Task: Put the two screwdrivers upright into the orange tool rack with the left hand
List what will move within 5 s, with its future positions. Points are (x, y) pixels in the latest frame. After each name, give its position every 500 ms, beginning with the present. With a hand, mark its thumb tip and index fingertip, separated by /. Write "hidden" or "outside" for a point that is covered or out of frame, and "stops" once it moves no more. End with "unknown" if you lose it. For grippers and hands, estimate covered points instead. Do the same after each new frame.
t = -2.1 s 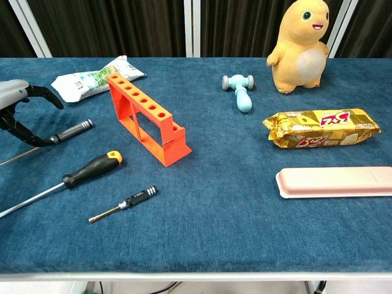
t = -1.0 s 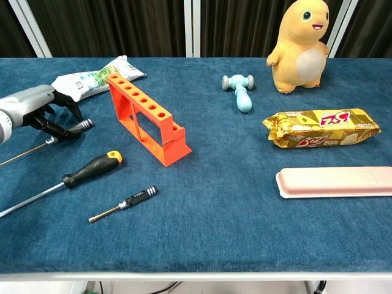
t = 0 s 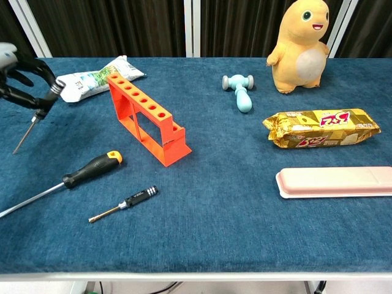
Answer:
thin screwdriver with silver-capped dark handle: (44, 108) (52, 34) (73, 8) (88, 18) (94, 23) (97, 36) (108, 58) (114, 68) (116, 71) stops
left robot hand: (49, 105)/(54, 85) (40, 29)/(48, 20) outside (78, 0)/(86, 0) (83, 0)/(91, 0) (86, 10)/(95, 11) (101, 37)/(108, 34) (110, 49)/(116, 45) (113, 53)/(120, 50) (114, 58)/(120, 55) (114, 64)/(122, 59)

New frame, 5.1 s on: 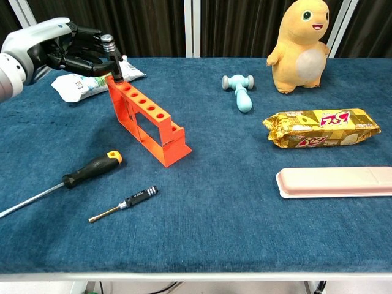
large screwdriver with black and orange handle: (77, 176) (77, 176) (77, 176) (77, 176) (77, 176) (78, 177) (78, 175) (74, 161) (49, 117) (33, 79) (57, 40)
left robot hand: (115, 66)/(122, 59) (93, 52)/(101, 18) (38, 83)/(46, 48) (34, 130)/(42, 101) (75, 166)/(81, 139) (96, 172)/(97, 152) (97, 175)/(98, 155) (89, 164)/(92, 140) (55, 117)/(63, 95) (30, 71)/(41, 65) outside

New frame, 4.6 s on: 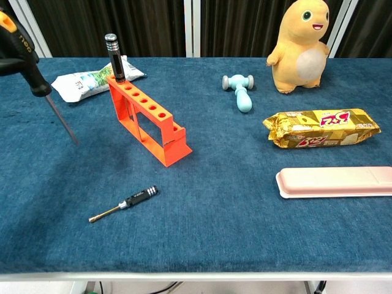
large screwdriver with black and orange handle: (31, 72) (63, 32) (95, 8) (117, 19) (124, 34) (130, 55) (140, 78) (145, 89) (149, 95) stops
left robot hand: (26, 63)/(37, 60) outside outside (109, 2)/(122, 0) (119, 12)/(125, 2) (127, 44)/(133, 29) (141, 71)/(145, 53) (148, 84)/(153, 68) (153, 92)/(158, 79) (152, 90)/(159, 83) (150, 84)/(163, 69)

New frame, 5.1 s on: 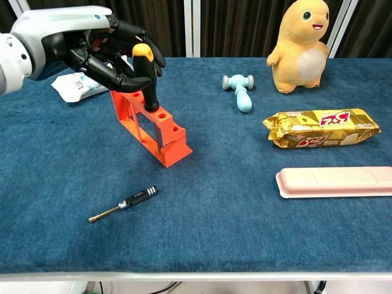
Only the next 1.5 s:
robot's left hand: (159, 71) (123, 7) outside unknown

